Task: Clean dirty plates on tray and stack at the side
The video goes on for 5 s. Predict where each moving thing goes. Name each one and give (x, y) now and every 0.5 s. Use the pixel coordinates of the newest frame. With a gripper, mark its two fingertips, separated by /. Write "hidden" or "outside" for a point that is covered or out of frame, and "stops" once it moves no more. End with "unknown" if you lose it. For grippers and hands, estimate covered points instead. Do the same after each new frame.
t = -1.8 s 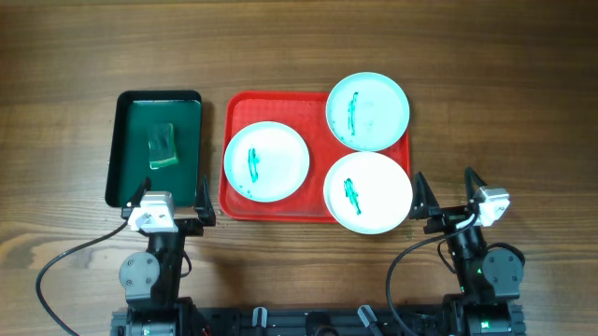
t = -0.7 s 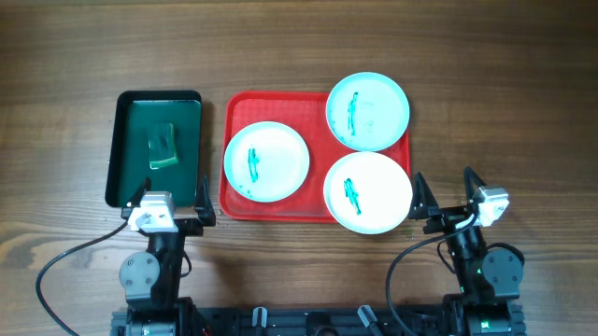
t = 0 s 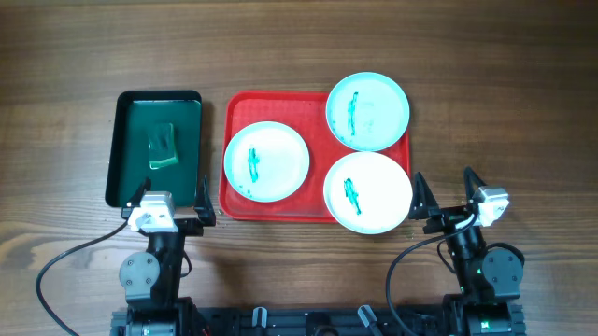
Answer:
robot's left gripper: (151, 178)/(201, 177) (149, 174)/(200, 174) (151, 152)/(204, 155) (159, 132)/(207, 119) (143, 133)/(189, 121) (134, 125)/(176, 113) (142, 122)/(179, 110) (137, 118)/(174, 106) (158, 135)/(178, 130) (149, 149)/(161, 145) (168, 146)/(169, 146)
robot's right gripper: (418, 173)/(463, 168) (409, 177)/(449, 169) (403, 135)/(442, 124) (348, 94)/(386, 87) (304, 129)/(329, 127) (298, 158)/(310, 157) (302, 151)/(302, 151) stops

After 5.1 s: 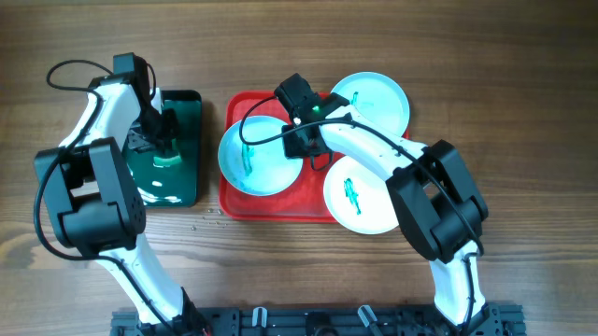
green sponge: (166, 149) (205, 120) (237, 145) (270, 168) (252, 151) (264, 161) (252, 162) (245, 159) (238, 153) (215, 132) (192, 111)
light blue plate: (261, 156) (268, 157) (274, 158) (276, 159) (273, 155) (272, 154) (270, 158) (269, 159) (269, 156) (275, 137) (281, 118)
robot's left gripper: (169, 147)/(170, 147) (202, 115)/(202, 115) (248, 145)/(249, 145) (270, 163)/(270, 163) (252, 128)/(252, 128) (275, 151)/(275, 151) (249, 137)/(249, 137) (286, 140)/(286, 140) (235, 152)/(235, 152) (180, 94)/(180, 94) (180, 92)/(181, 92)
robot's right gripper: (300, 149)/(300, 149) (307, 155)/(308, 155) (312, 157)/(312, 157) (314, 154)/(314, 155) (311, 153)/(311, 153) (310, 154)/(310, 154) (309, 154)/(309, 154) (309, 155)/(309, 155) (307, 156)/(308, 156) (323, 144)/(323, 144) (316, 122)/(316, 122)

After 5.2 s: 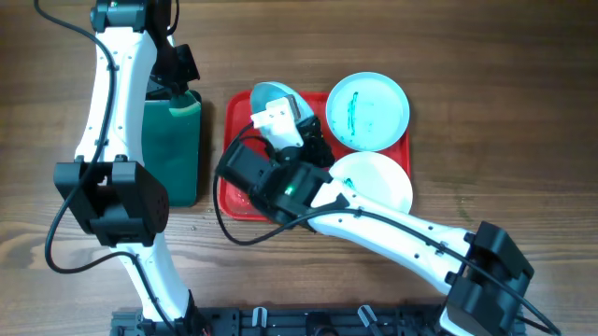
green sponge: (184, 104) (184, 104) (209, 106) (229, 106) stops
light blue plate: (283, 112) (277, 119) (318, 121) (400, 131) (466, 150) stops
white plate: (368, 192) (368, 192) (368, 192) (368, 192) (368, 192) (368, 192) (364, 192) (352, 192) (316, 182) (290, 171) (292, 168)
robot's left gripper: (180, 92)/(181, 92) (181, 92)/(181, 92) (207, 93)/(207, 93) (232, 95)/(233, 95) stops
robot's right gripper: (316, 117)/(317, 117) (310, 109)/(310, 109) (327, 140)/(327, 140) (502, 131)/(502, 131) (498, 163)/(513, 177) (423, 173)/(440, 182) (406, 206)/(411, 208) (395, 201)/(398, 201) (350, 175)/(351, 175) (329, 170)/(334, 171) (319, 154)/(324, 153)

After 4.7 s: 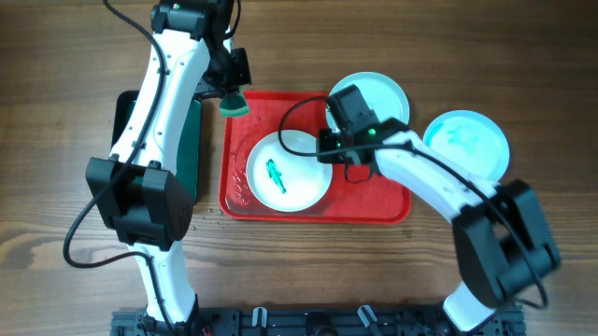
green sponge: (234, 105) (234, 105) (234, 105) (234, 105) (234, 105) (234, 105) (234, 105) (250, 141) (267, 177) (267, 163) (266, 148)
white plate: (290, 171) (294, 167) (300, 164) (304, 163) (299, 164) (284, 164) (268, 165) (270, 163) (272, 161) (272, 159) (273, 156)
robot's left gripper: (233, 92)/(233, 92) (233, 92)/(233, 92) (233, 92)/(233, 92) (233, 92)/(233, 92) (233, 92)/(233, 92) (233, 92)/(233, 92) (233, 93)/(233, 93) (240, 135)/(241, 135) (269, 172)/(269, 172) (251, 146)/(251, 146) (289, 164)/(289, 164)
robot's right gripper: (323, 148)/(328, 148) (318, 153)/(323, 152) (333, 157)/(338, 155) (343, 151)/(349, 149) (342, 156)/(346, 156) (304, 162)/(314, 163) (308, 162)/(309, 162) (311, 159)/(311, 159) stops

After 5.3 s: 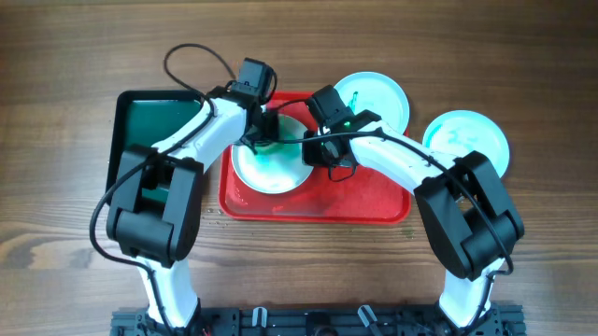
green sponge: (265, 139) (268, 149) (252, 127) (237, 119) (245, 127) (251, 133) (251, 133) (251, 133) (251, 133) (251, 133) (260, 124)
white plate: (273, 154) (273, 154) (289, 152) (307, 159) (323, 168) (348, 172) (407, 161) (466, 149) stops
pale mint plate: (367, 111) (367, 111) (367, 111) (367, 111) (367, 111) (367, 111) (367, 111) (367, 111) (349, 136) (336, 153) (320, 146)
robot's left gripper: (264, 136)/(264, 136) (281, 174)/(281, 174) (233, 95)/(234, 95) (243, 111)/(243, 111) (250, 126)/(250, 126) (250, 124)/(250, 124) (250, 123)/(251, 123) (251, 123)/(251, 123) (251, 123)/(251, 123) (250, 124)/(251, 124) (252, 115)/(252, 115)
robot's right gripper: (313, 157)/(314, 157) (313, 160)/(314, 160) (317, 163)/(317, 163) (359, 136)/(359, 136) (352, 126)/(353, 126) (390, 140)/(391, 140) (524, 168)/(524, 169) (416, 123)/(431, 131) (378, 164)/(378, 164) (369, 140)/(383, 138) (350, 152)/(350, 152)

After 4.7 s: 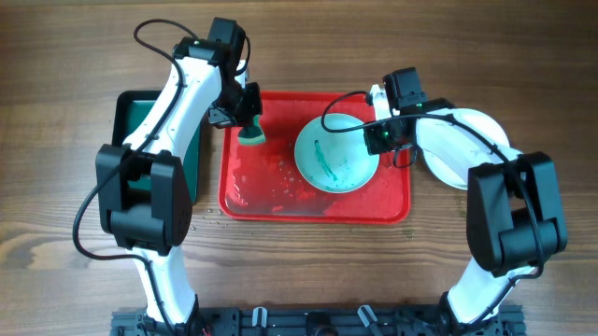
green sponge: (251, 133) (265, 118) (294, 163) (294, 133) (308, 155) (275, 151) (276, 127) (270, 124) (265, 120) (260, 117) (260, 116)
pale mint plate: (336, 153) (309, 141) (309, 143) (306, 142) (306, 146) (301, 150) (301, 143) (326, 128) (351, 114) (377, 100) (417, 122)
robot's left gripper: (251, 123)/(251, 123) (264, 107)/(264, 107) (298, 158)/(298, 158) (292, 124)/(292, 124) (310, 155)/(310, 155) (276, 148)/(276, 148) (275, 119)/(275, 119) (248, 110)/(248, 110) (260, 107)/(261, 107) stops
robot's right gripper: (373, 142)/(373, 142) (347, 152)/(347, 152) (346, 152)/(347, 152) (344, 152)/(345, 153) (344, 153)/(344, 153) (340, 154)/(341, 154) (340, 153)/(340, 153) (415, 138)/(415, 138) (408, 130)/(408, 130) (401, 106)/(401, 106) (431, 136)/(431, 136)

